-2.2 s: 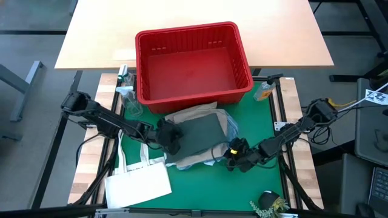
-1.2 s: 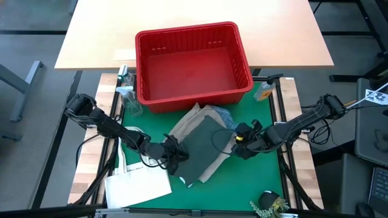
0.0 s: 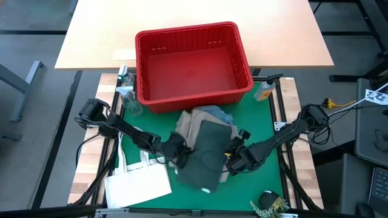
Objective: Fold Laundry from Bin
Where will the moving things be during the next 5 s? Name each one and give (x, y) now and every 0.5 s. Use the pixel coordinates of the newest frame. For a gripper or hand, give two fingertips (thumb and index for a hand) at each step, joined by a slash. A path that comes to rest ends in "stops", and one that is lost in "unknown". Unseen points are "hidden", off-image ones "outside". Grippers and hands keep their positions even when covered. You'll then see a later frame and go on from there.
stack of folded clothes: (205, 148) (206, 152) (206, 153) (206, 153) (206, 153) (206, 153) (209, 154) (211, 155) stops
robot's left gripper: (191, 150)/(192, 152) (197, 164)/(198, 167) (185, 154)/(186, 156) (177, 147)/(179, 150) (166, 144)/(170, 148) (168, 145)/(172, 147) (178, 152)/(182, 154) (184, 154)/(188, 156) (183, 157)/(186, 160) (180, 161)/(184, 163) (189, 164)/(192, 165)
robot's right gripper: (226, 145)/(228, 140) (232, 141)/(235, 136) (236, 155)/(238, 150) (239, 162)/(241, 158) (239, 162)/(241, 157) (238, 161)/(240, 156) (238, 161)/(240, 156) (237, 159)/(240, 155) (247, 151)/(250, 148) (237, 158)/(240, 156) (233, 158)/(236, 156)

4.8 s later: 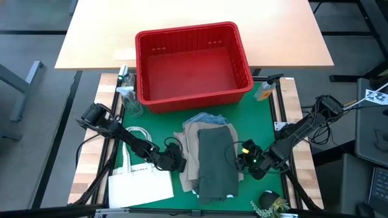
robot's left gripper: (185, 165)/(188, 166) (191, 161)/(195, 162) (191, 160)/(194, 161) (190, 161)/(194, 163) (190, 163)/(194, 164) (191, 163)/(194, 165) (196, 163)/(196, 163) (199, 163)/(199, 163) (202, 162)/(202, 162) (203, 159)/(203, 159) (204, 154)/(204, 154)
robot's right gripper: (233, 158)/(236, 156) (232, 158)/(235, 157) (233, 159)/(236, 157) (234, 162)/(237, 160) (226, 161)/(229, 159) (215, 160)/(218, 159) (210, 162)/(213, 160) (208, 163)/(210, 161) (209, 160)/(209, 160) (208, 158)/(208, 158) (207, 154)/(207, 154)

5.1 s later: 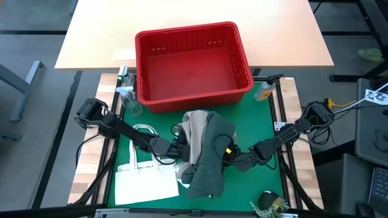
stack of folded clothes: (206, 153) (205, 147) (205, 134) (209, 114) (212, 88) (206, 63) (199, 47) (201, 36) (200, 46) (197, 66) (196, 69)
hand on the left: outside outside outside outside outside outside (181, 214)/(169, 209) (182, 197)/(172, 190) (183, 197)/(172, 191) (169, 211)/(158, 203) (170, 213)/(161, 206)
robot's left gripper: (206, 153)/(206, 153) (208, 147)/(208, 147) (210, 133)/(210, 133) (215, 116)/(215, 116) (217, 90)/(217, 90) (210, 63)/(210, 63) (200, 45)/(200, 45) (204, 30)/(204, 30) (205, 49)/(205, 49) (190, 78)/(190, 78) (185, 79)/(186, 80)
robot's right gripper: (206, 154)/(206, 154) (204, 148)/(204, 147) (201, 136)/(201, 136) (203, 121)/(203, 121) (204, 98)/(204, 98) (205, 74)/(206, 73) (200, 57)/(201, 57) (201, 43)/(201, 43) (204, 54)/(204, 54) (205, 75)/(206, 75) (210, 82)/(210, 82)

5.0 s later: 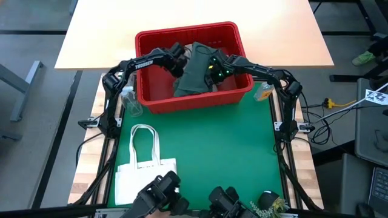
hand on the left: (170, 213)/(161, 206) (164, 209)/(155, 202) (149, 205)/(139, 199) outside outside (172, 209)/(164, 204) (175, 205)/(166, 201) (179, 204)/(169, 200) (177, 207)/(166, 203) (175, 210)/(164, 206) outside
hand on the right: outside outside outside outside (218, 210)/(227, 207) (220, 208)/(228, 205) (221, 208)/(229, 206) outside outside (229, 213)/(237, 210) outside
robot's left gripper: (185, 79)/(186, 80) (180, 75)/(183, 78) (169, 68)/(172, 70) (177, 62)/(180, 63) (187, 64)/(190, 67) (187, 75)/(190, 78) (191, 60)/(194, 63) (196, 57)/(199, 60) (195, 58)/(198, 60) (193, 47)/(196, 49) (192, 75)/(194, 78)
robot's right gripper: (210, 82)/(210, 82) (212, 81)/(213, 81) (216, 82)/(218, 81) (218, 63)/(221, 61) (206, 63)/(208, 61) (206, 70)/(208, 68) (208, 55)/(210, 54) (214, 59)/(216, 57) (215, 64)/(217, 63) (215, 52)/(217, 51) (202, 75)/(204, 72)

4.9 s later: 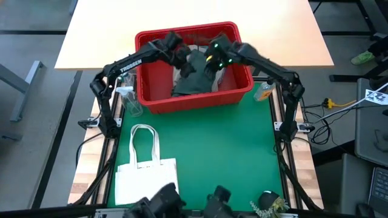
robot's left gripper: (195, 67)/(197, 70) (186, 86)/(187, 90) (186, 77)/(189, 81) (159, 70)/(161, 75) (143, 99)/(142, 106) (137, 108)/(136, 114) (144, 114)/(143, 119) (149, 117)/(148, 123) (154, 117)/(154, 123) stops
robot's right gripper: (205, 69)/(207, 67) (198, 87)/(200, 85) (195, 71)/(196, 69) (231, 69)/(232, 66) (245, 106)/(245, 103) (254, 118)/(253, 115) (252, 120)/(252, 117) (244, 124)/(243, 122) stops

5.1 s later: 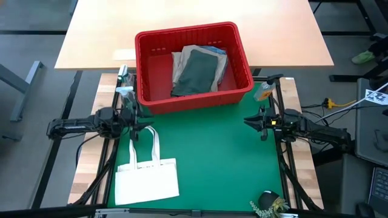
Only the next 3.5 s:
robot's left gripper: (155, 117)/(154, 123) (154, 125)/(153, 131) stops

